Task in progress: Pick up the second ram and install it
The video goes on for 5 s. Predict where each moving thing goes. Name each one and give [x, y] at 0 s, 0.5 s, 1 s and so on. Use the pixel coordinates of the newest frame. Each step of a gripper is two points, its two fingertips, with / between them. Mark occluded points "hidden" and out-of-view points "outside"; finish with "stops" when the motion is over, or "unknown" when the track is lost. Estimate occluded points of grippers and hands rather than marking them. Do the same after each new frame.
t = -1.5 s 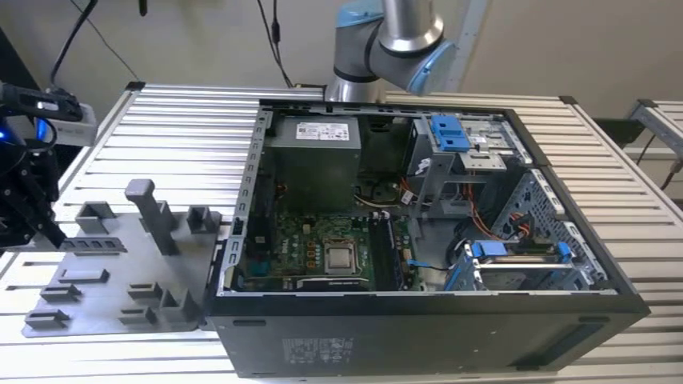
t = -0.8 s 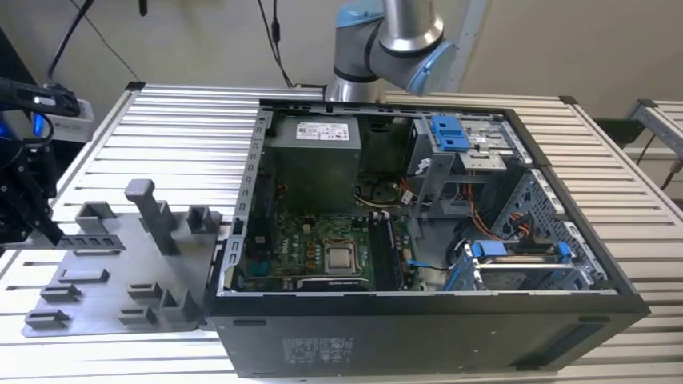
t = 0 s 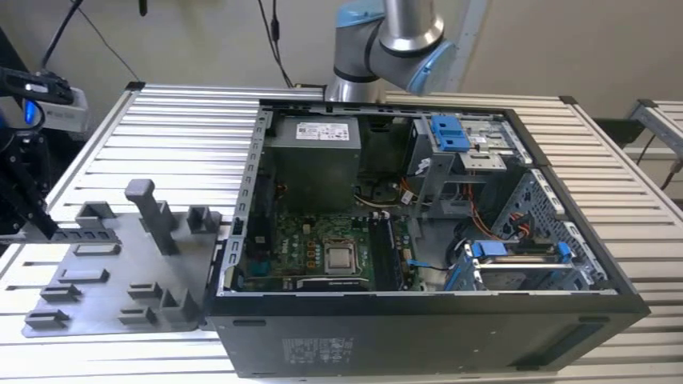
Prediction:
RAM stick: [52, 235] [48, 229] [44, 224] [40, 219] [37, 217] [30, 211] [23, 205] [21, 201] [24, 201] [27, 199] [32, 197]
gripper: [47, 236]/[45, 239] [42, 231]/[40, 234] [37, 225]/[35, 228] [31, 218]/[29, 221] [29, 217]/[27, 220] [27, 214]/[25, 217] [18, 205]/[16, 208] [15, 201]/[13, 204] [18, 201]/[16, 204] [26, 200]/[24, 203] [23, 196]/[21, 199]

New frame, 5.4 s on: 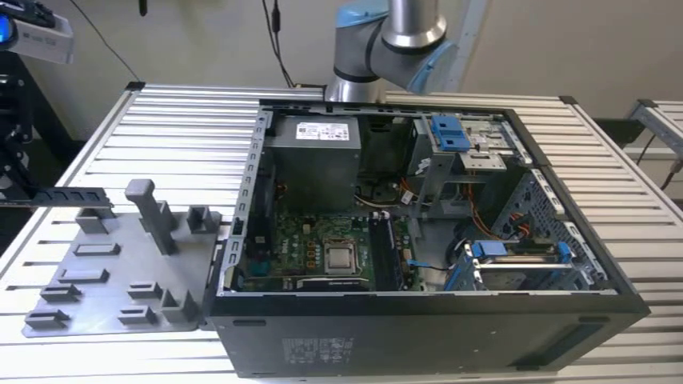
RAM stick: [35, 196] [50, 196] [60, 195] [62, 191] [65, 186] [78, 186] [97, 186] [117, 186] [132, 186] [147, 186] [162, 186]
gripper: [29, 196]/[27, 199] [43, 196]/[41, 199] [60, 196]/[58, 199] [61, 192]/[59, 195] [57, 186]/[55, 189] [71, 185]/[69, 188] [89, 185]/[87, 188] [108, 185]/[107, 188] [126, 185]/[124, 188] [140, 185]/[139, 188] [155, 185]/[153, 187]

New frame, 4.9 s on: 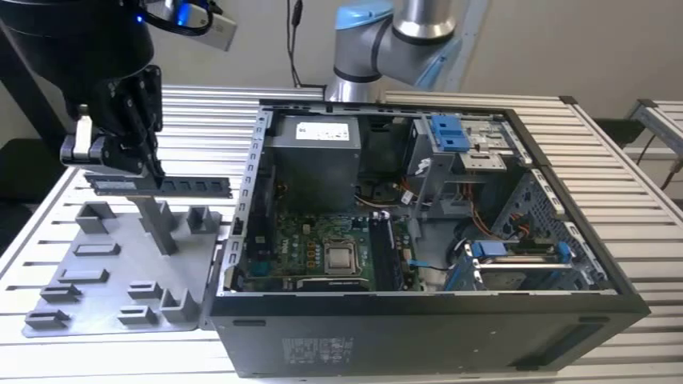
RAM stick: [159, 186] [173, 186] [186, 186] [198, 186] [209, 186] [223, 186] [239, 186] [255, 186] [271, 186] [288, 186] [305, 186]
gripper: [152, 185]/[151, 187] [165, 184]/[164, 187] [179, 184]/[178, 187] [191, 184]/[190, 187] [205, 184]/[205, 187] [219, 184]/[218, 187] [233, 184]/[233, 186] [248, 183]/[247, 186] [264, 183]/[264, 186] [282, 183]/[281, 186] [298, 183]/[298, 186]

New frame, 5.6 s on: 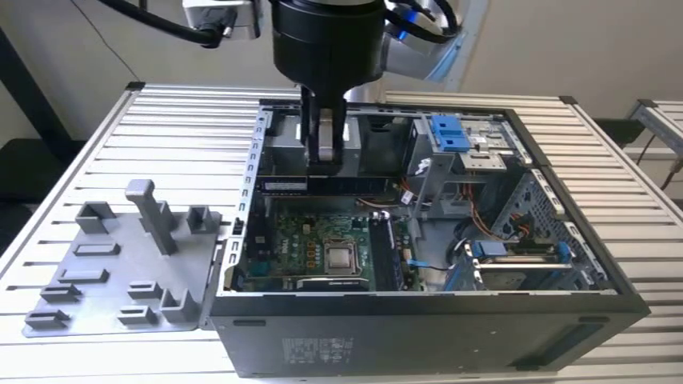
RAM stick: [324, 186] [338, 186] [352, 186] [366, 186] [379, 187] [389, 187] [399, 187] [409, 187] [412, 184] [410, 178] [409, 171]
gripper: [316, 183]/[317, 185] [331, 182]/[331, 185] [344, 182]/[345, 185] [358, 182]/[358, 185] [371, 182]/[372, 185] [384, 182]/[385, 185] [397, 182]/[398, 184] [407, 182]/[407, 184] [406, 180]/[407, 182] [404, 173]/[405, 176] [402, 167]/[403, 169]

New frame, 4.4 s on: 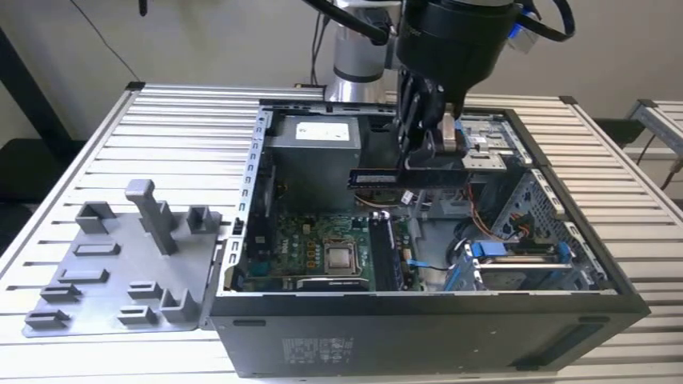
RAM stick: [410, 179] [409, 173] [408, 166] [407, 163] [406, 161] [406, 160] [406, 158] [404, 154] [403, 150] [402, 145] [402, 143]
gripper: [405, 174]/[405, 177] [403, 168]/[404, 171] [401, 162]/[402, 164] [400, 158]/[401, 161] [400, 157]/[400, 159] [399, 155]/[400, 157] [399, 154]/[400, 157] [398, 151]/[399, 153] [397, 145]/[398, 148] [396, 141]/[397, 143] [396, 138]/[396, 140]

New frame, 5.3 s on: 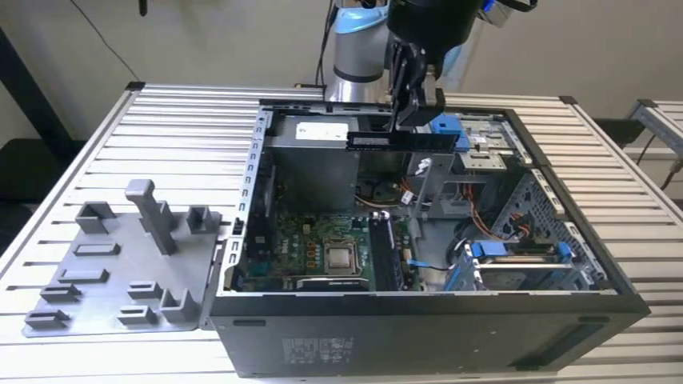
RAM stick: [402, 142] [402, 142] [402, 142] [402, 141] [402, 139] [401, 138] [401, 134] [403, 131] [410, 128] stops
gripper: [396, 137]/[396, 139] [395, 137]/[396, 139] [395, 137]/[396, 139] [395, 137]/[396, 139] [395, 136]/[396, 138] [395, 134]/[395, 136] [394, 130]/[394, 132] [396, 126]/[396, 128] [405, 124]/[405, 126] stops

